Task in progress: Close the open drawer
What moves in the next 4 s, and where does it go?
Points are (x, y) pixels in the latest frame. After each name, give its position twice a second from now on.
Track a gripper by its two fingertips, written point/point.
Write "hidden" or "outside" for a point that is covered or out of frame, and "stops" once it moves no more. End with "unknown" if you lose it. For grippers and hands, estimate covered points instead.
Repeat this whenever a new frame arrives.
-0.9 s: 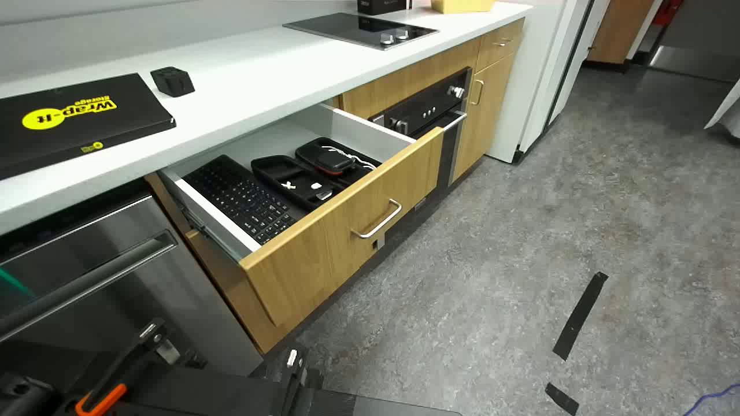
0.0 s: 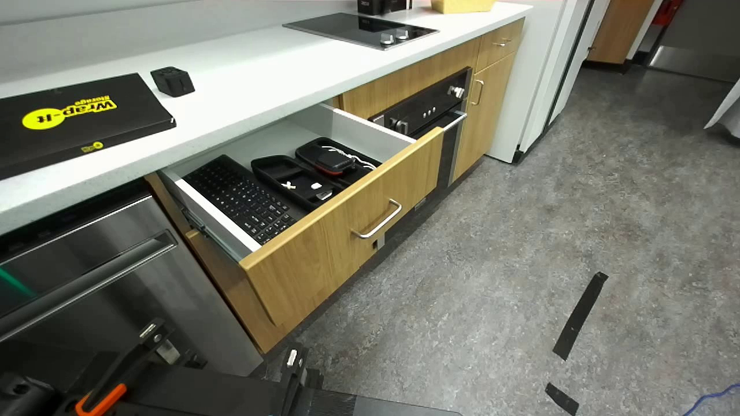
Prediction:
wooden drawer with metal handle: (314, 206) (314, 206) (314, 206) (311, 204) (294, 195) (272, 183) (252, 171) (245, 167) (238, 162)
black robot gripper: outside (392, 146)/(453, 177) (404, 154)/(462, 185) (426, 198)/(471, 224) (391, 198)/(427, 221) (356, 190)/(385, 210) (329, 173)/(356, 193) (310, 169)/(337, 191) (291, 166)/(318, 191)

